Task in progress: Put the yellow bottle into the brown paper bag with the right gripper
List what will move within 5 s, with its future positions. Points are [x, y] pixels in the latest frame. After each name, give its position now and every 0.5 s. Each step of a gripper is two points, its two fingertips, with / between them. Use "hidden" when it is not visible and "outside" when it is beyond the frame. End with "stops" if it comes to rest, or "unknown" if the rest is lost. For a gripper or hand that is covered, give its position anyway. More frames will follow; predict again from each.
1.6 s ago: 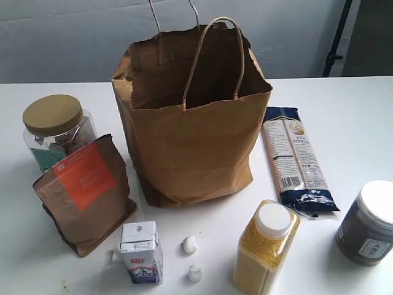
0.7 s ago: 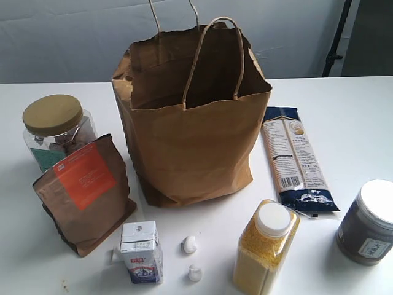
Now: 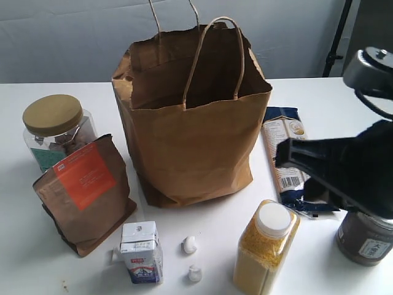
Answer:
yellow bottle with white cap: [265, 248] [265, 248] [273, 245] [311, 235] [307, 154] [285, 36] hidden [219, 37] [206, 70] hidden hidden
brown paper bag with handles: [192, 117] [192, 117] [192, 117] [192, 117] [192, 117] [192, 117] [193, 118] [196, 123] [192, 123] [192, 123] [202, 130]
robot's right gripper: [314, 196]/[319, 197] [237, 205]/[307, 231] [246, 233]/[287, 244] [283, 237]/[327, 243] [291, 148]/[337, 147] outside outside [186, 23]/[226, 24] [172, 62]/[208, 60] [161, 54]/[200, 52] [159, 41]/[195, 39]

